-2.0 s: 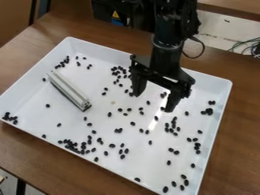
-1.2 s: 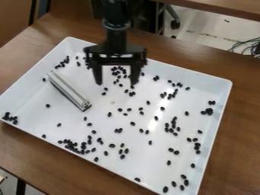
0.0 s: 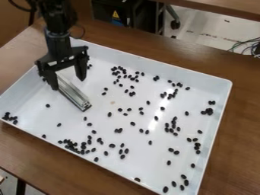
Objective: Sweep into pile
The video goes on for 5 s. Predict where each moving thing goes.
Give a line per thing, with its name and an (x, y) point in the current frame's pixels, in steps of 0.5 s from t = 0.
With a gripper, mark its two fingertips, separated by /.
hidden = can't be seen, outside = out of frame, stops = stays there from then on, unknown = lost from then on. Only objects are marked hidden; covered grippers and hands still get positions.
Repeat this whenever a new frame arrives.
silver metal sweeper bar: (69, 90) (69, 90) (68, 93) (58, 87) (53, 87) (62, 79) (71, 71) (86, 75) (101, 80) (123, 88) (171, 110)
black beans: (126, 115) (126, 115) (126, 115) (126, 115) (126, 115) (127, 115) (127, 115) (130, 116) (132, 117) (138, 119) (154, 127)
black robot gripper: (56, 90)/(82, 81) (58, 99)/(81, 89) (62, 102)/(78, 94) (52, 97)/(69, 91) (49, 99)/(65, 90) (57, 89)/(73, 83) (66, 79)/(81, 75) (80, 81)/(95, 81) (94, 83)/(108, 86) (115, 89)/(129, 96) (162, 113)/(178, 121)

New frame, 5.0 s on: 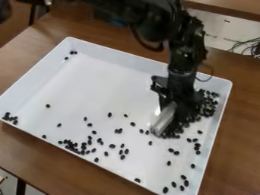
silver metal sweeper bar: (171, 110) (159, 122) (116, 94) (64, 80) (43, 83) (38, 90) (55, 107) (103, 114) (149, 127) (164, 128) (139, 119)
black beans: (154, 127) (161, 129) (163, 129) (164, 129) (164, 129) (164, 129) (164, 129) (166, 129) (169, 132) (172, 134) (172, 134)
black robot gripper: (162, 113)/(178, 121) (150, 125)/(166, 133) (107, 97)/(124, 104) (56, 83)/(73, 89) (36, 85)/(50, 92) (30, 92)/(42, 100) (46, 108)/(60, 116) (93, 114)/(107, 123) (139, 128)/(155, 137) (155, 133)/(173, 140) (130, 125)/(147, 131)

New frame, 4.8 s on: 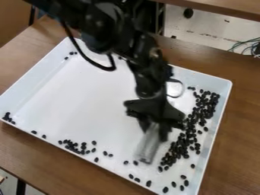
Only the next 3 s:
silver metal sweeper bar: (154, 129) (115, 103) (87, 83) (72, 75) (58, 74) (59, 76) (59, 77)
black robot gripper: (146, 134)/(163, 141) (107, 110)/(124, 115) (79, 92)/(95, 94) (64, 84)/(81, 85) (51, 81)/(67, 83) (45, 88)/(70, 89) (31, 72)/(62, 73)

